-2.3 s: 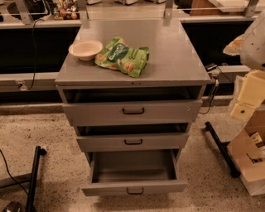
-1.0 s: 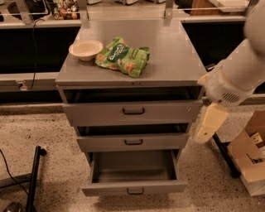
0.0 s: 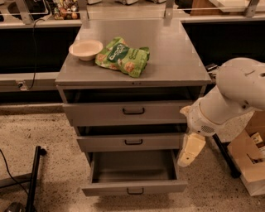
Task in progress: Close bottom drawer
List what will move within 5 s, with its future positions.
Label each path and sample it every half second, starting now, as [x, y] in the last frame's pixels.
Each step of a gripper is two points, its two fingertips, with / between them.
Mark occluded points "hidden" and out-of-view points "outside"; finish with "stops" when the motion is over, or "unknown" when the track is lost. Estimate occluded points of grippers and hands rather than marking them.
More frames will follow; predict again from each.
robot gripper: [181, 111]/[181, 164] [171, 126]/[174, 179] [161, 141]/[166, 193] [154, 144]/[158, 193] [145, 152]/[146, 198] [144, 152]/[145, 197] [142, 154]/[144, 197] [140, 162]/[145, 205] [140, 165]/[145, 207] [141, 171]/[148, 210] [144, 178]/[152, 210]

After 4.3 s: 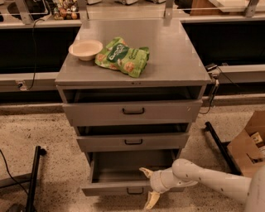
robot gripper: [140, 169]/[146, 209] [143, 175]/[150, 210] [145, 178]/[153, 210] [148, 179]/[156, 210] [150, 185]/[158, 210] [151, 196]/[153, 206] [151, 200]/[151, 203] [150, 200]/[151, 202] [151, 198]/[151, 200] [152, 196]/[152, 198] [152, 193]/[152, 194]

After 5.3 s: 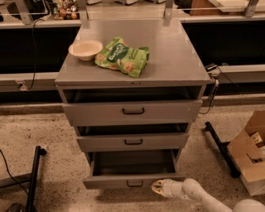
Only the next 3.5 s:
grey drawer with black handle: [134, 169] [133, 164] [133, 162] [133, 160] [133, 160] stops
robot gripper: [152, 186]/[152, 188] [152, 180]/[152, 182] [151, 176]/[151, 177] [150, 171]/[150, 173] [149, 169]/[149, 171] stops

